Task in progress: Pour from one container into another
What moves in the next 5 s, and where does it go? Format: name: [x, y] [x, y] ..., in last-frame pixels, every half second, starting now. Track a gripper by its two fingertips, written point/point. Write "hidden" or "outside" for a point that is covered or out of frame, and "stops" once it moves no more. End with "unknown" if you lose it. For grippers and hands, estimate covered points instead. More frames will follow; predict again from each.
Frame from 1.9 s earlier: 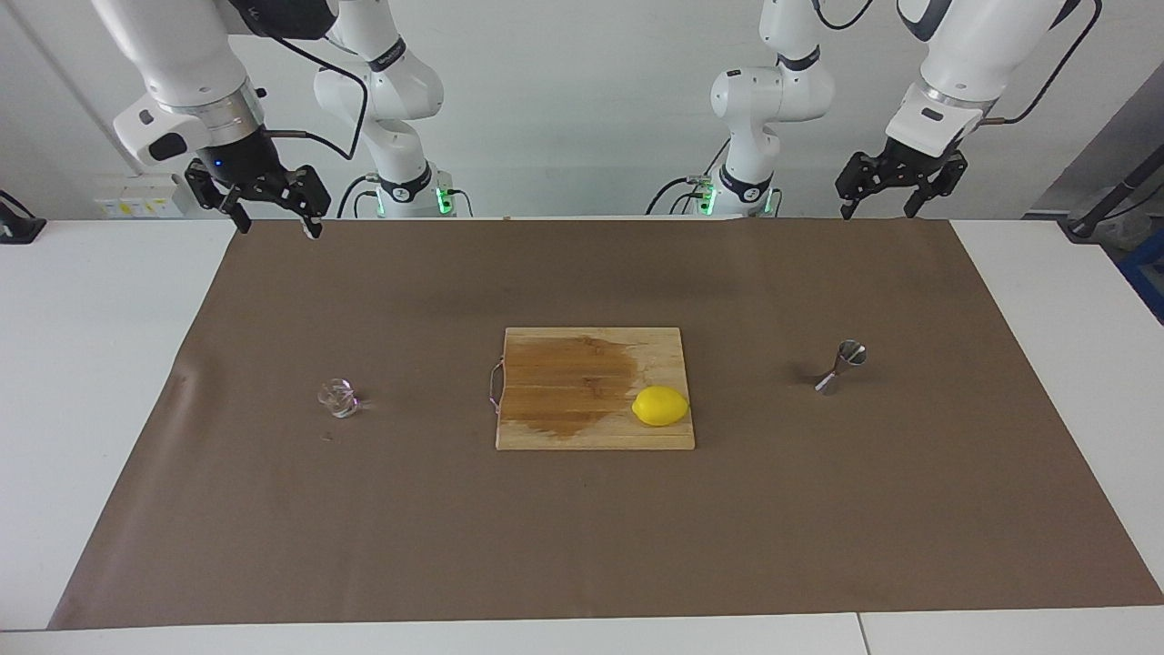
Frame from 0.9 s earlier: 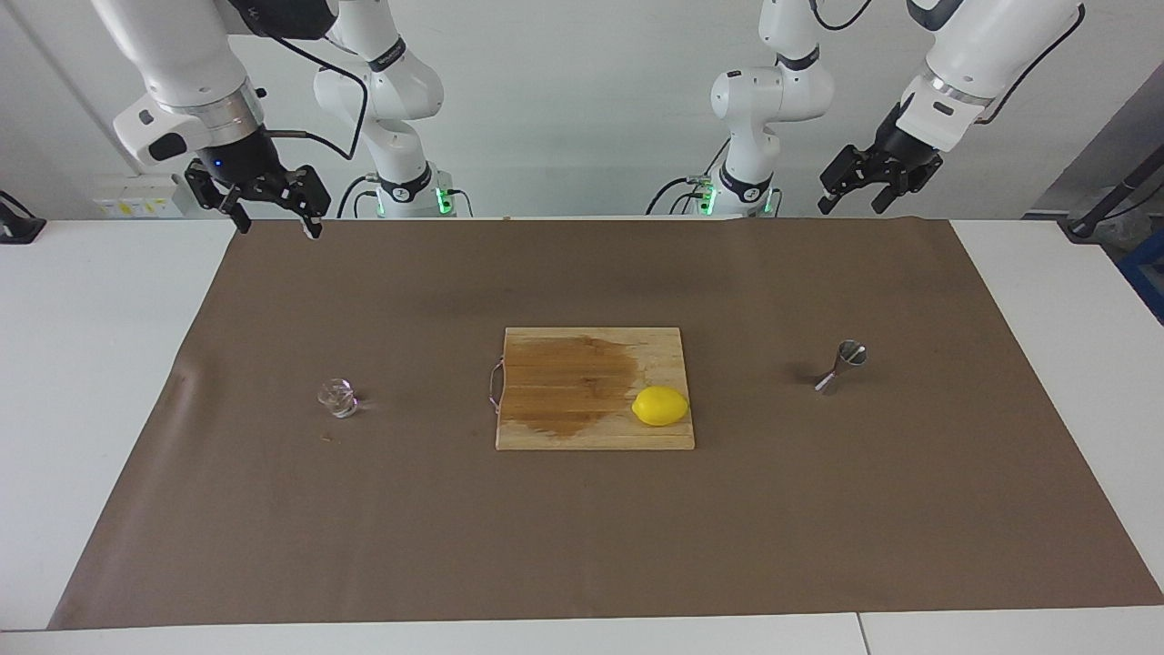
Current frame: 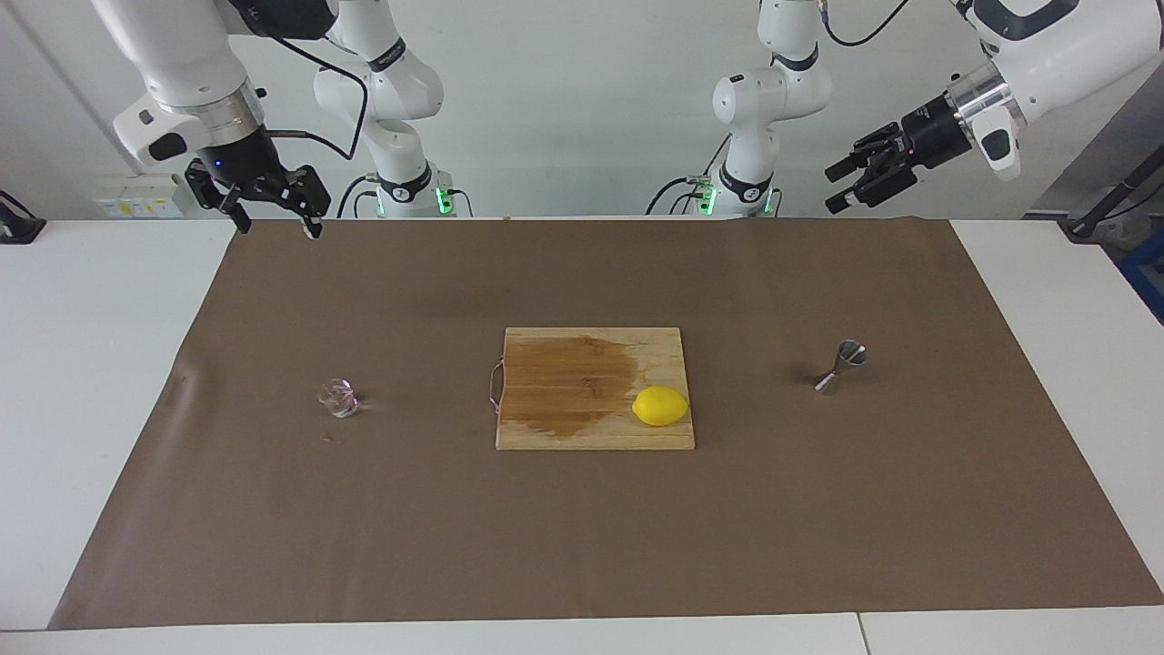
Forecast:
robot's left gripper: [833, 206]/[831, 178] [865, 257]/[848, 215] [877, 288]/[853, 241] [890, 324]/[865, 274] [882, 344]/[858, 295] [866, 348]/[843, 300] [851, 356]/[830, 309] [853, 358]/[834, 312] [855, 366]/[836, 321] [862, 371]/[842, 327] [861, 376]/[840, 333]

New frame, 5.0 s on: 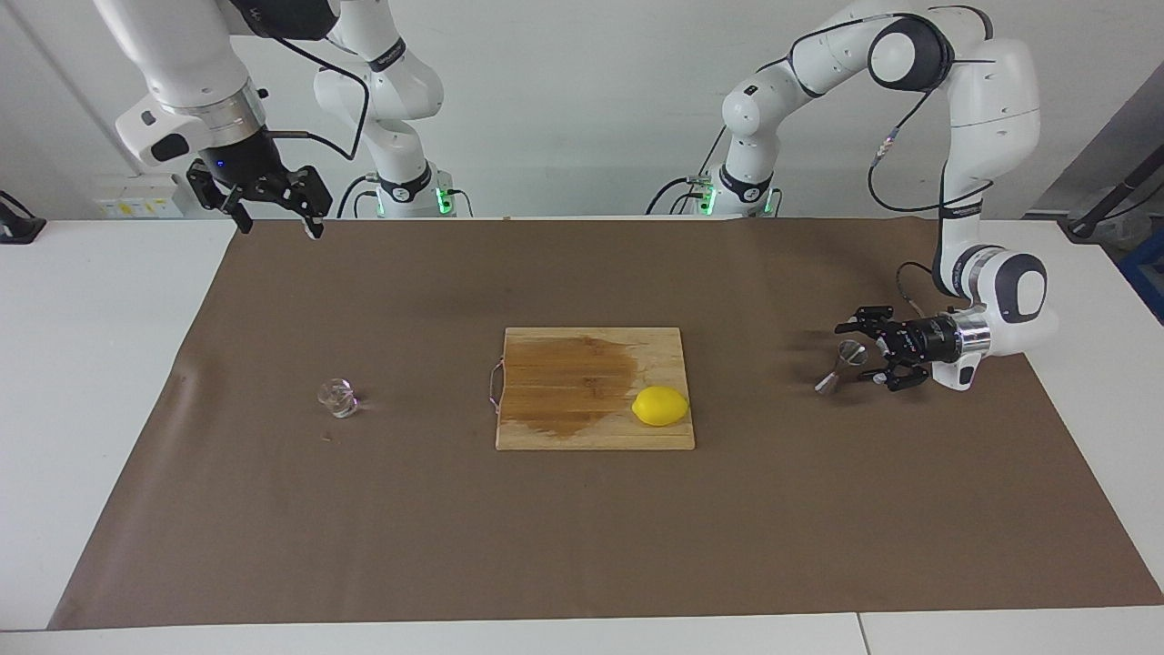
metal jigger: [840, 366] [840, 366] [840, 366] [840, 366] [840, 366] [840, 366] [840, 366] [839, 367] [826, 369] [774, 365] [676, 357]
robot's left gripper: [861, 376]/[840, 333] [860, 381]/[839, 339] [858, 382]/[837, 340] [862, 381]/[839, 338] [858, 379]/[837, 340] [854, 377]/[837, 343] [849, 372]/[838, 349] [849, 372]/[838, 348] [837, 372]/[827, 346] [784, 365]/[775, 338] [676, 359]/[672, 331]
robot's right gripper: [250, 228]/[317, 233] [250, 228]/[317, 233] [249, 229]/[315, 234] [240, 229]/[304, 236] [239, 228]/[303, 237] [227, 228]/[290, 237] [230, 229]/[293, 237] [233, 230]/[295, 239] [234, 228]/[295, 237] [233, 229]/[295, 237] [227, 243]/[291, 237]

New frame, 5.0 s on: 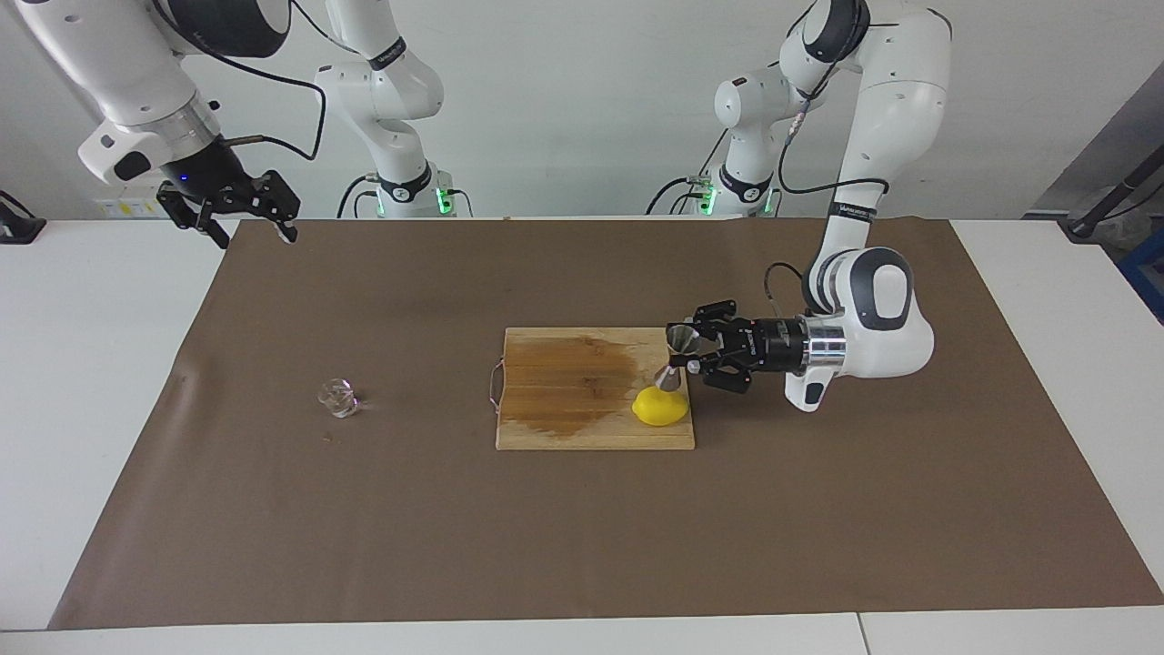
metal jigger: [675, 357] [609, 360] [593, 360] [592, 366] [592, 371] stops
robot's left gripper: [675, 359]/[671, 331] [601, 365]/[598, 338] [585, 363]/[583, 337] [583, 369]/[581, 344] [584, 374]/[583, 350] [587, 380]/[585, 355] [586, 382]/[584, 358] [587, 384]/[584, 358] [595, 395]/[591, 352] [627, 409]/[621, 367] [705, 393]/[699, 354]
robot's right gripper: [227, 243]/[291, 238] [226, 299]/[285, 273] [244, 360]/[291, 320] [268, 393]/[305, 345] [284, 398]/[311, 349] [299, 413]/[323, 366] [313, 420]/[335, 373] [318, 425]/[341, 378] [328, 430]/[351, 384] stops

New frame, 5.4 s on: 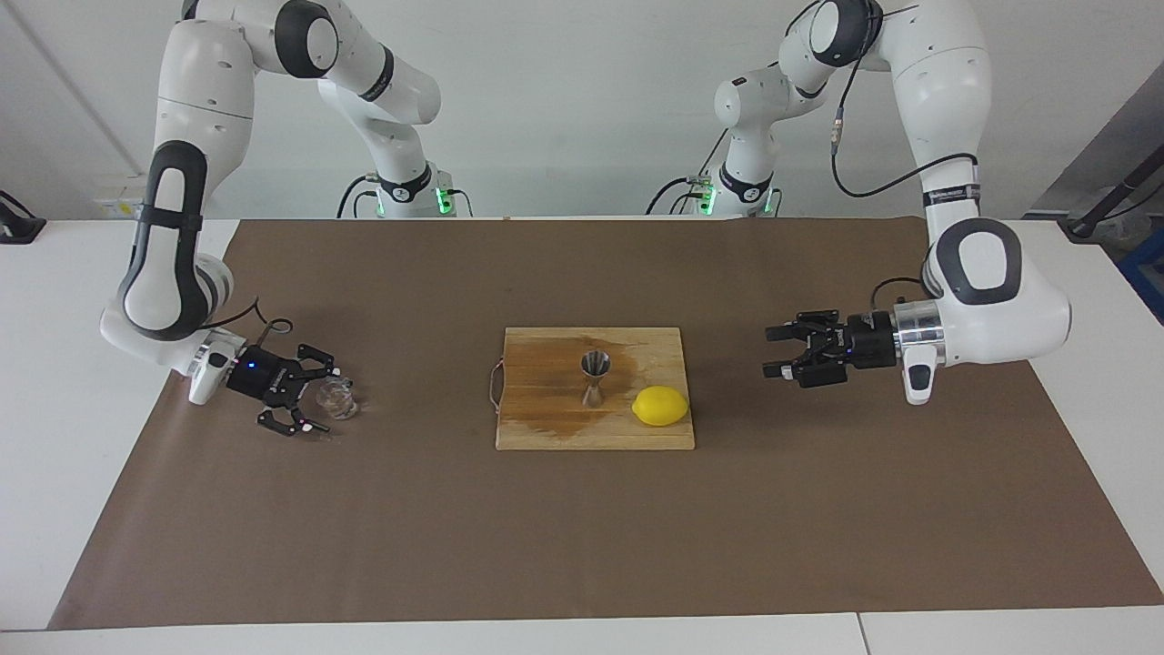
small clear glass: [338, 397] [338, 397] [338, 397] [338, 397] [335, 399] [334, 391] [381, 380] [471, 374] [513, 363] [542, 355] [556, 350]
robot's left gripper: [770, 367]/[773, 335] [819, 322]/[850, 312] [856, 300]/[914, 305] [846, 297]/[913, 304] [837, 295]/[904, 301] [837, 291]/[901, 295] [856, 265]/[916, 266] [859, 248]/[920, 249] stops
robot's right gripper: [331, 430]/[352, 388] [335, 427]/[353, 391] [339, 424]/[356, 388] [336, 423]/[353, 388] [340, 418]/[351, 394] [325, 417]/[338, 393] [374, 404]/[387, 378] [476, 399]/[485, 373] [529, 387]/[536, 362] [547, 381]/[554, 356] [553, 375]/[561, 351]

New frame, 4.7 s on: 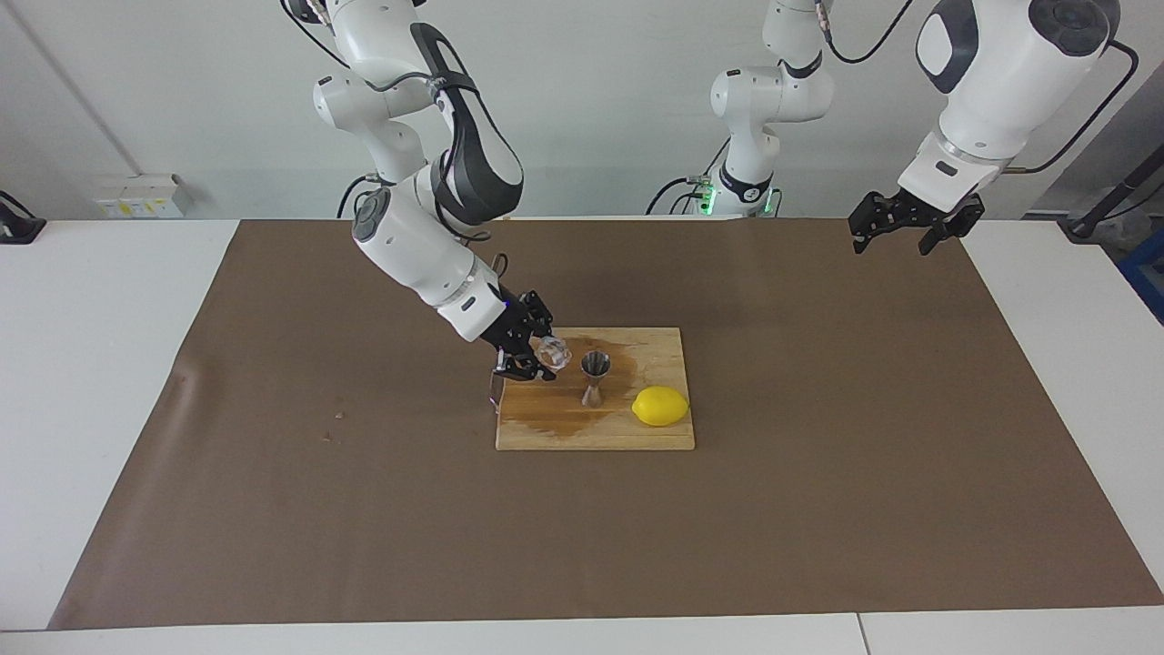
small clear glass: [551, 353] [560, 348] [564, 342] [566, 339] [569, 350] [574, 357] [581, 352] stops
robot's right gripper: [552, 378]/[559, 353] [558, 373]/[565, 348] [561, 367]/[569, 343] [560, 361]/[568, 336] [562, 371]/[570, 346] [568, 380]/[576, 355] [569, 372]/[576, 347] stops

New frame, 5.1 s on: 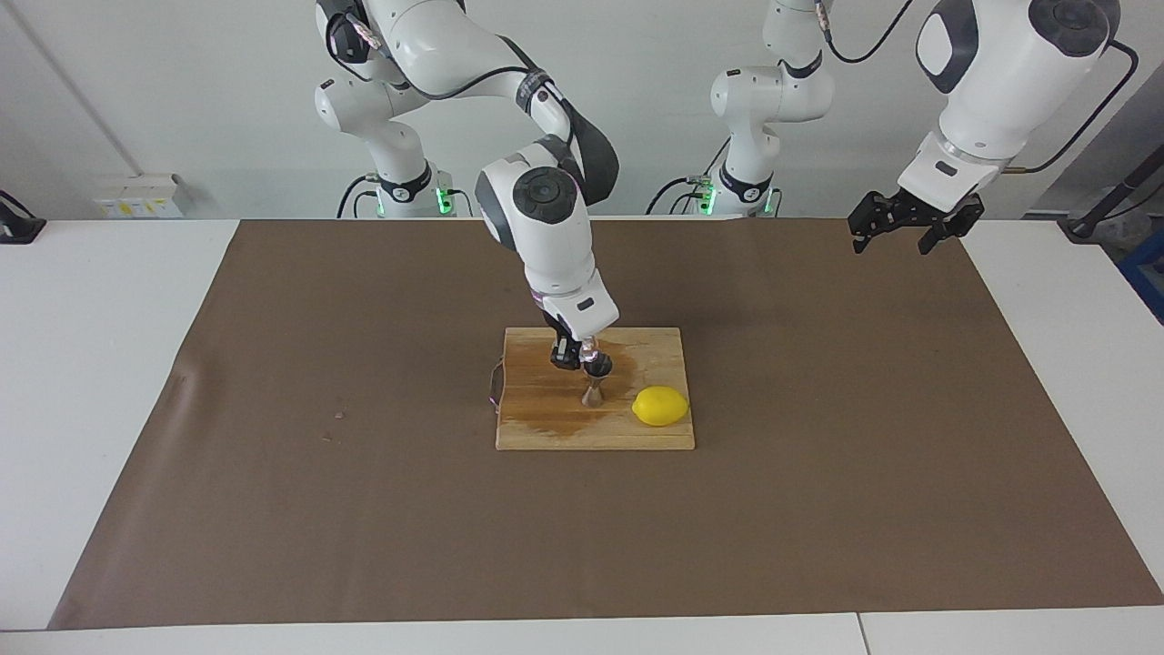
small clear glass: [587, 349] [584, 351] [584, 349] [592, 344] [593, 343] [587, 346] [585, 346] [583, 349] [570, 358] [453, 376] [291, 394]
robot's right gripper: [575, 366]/[582, 342] [571, 367]/[578, 344] [570, 366]/[578, 342] [578, 361]/[586, 338] [581, 359]/[590, 336] [571, 364]/[580, 342] [571, 365]/[580, 342] [568, 367]/[577, 345] [565, 373]/[575, 350] [445, 403]/[463, 376] [284, 421]/[306, 393]

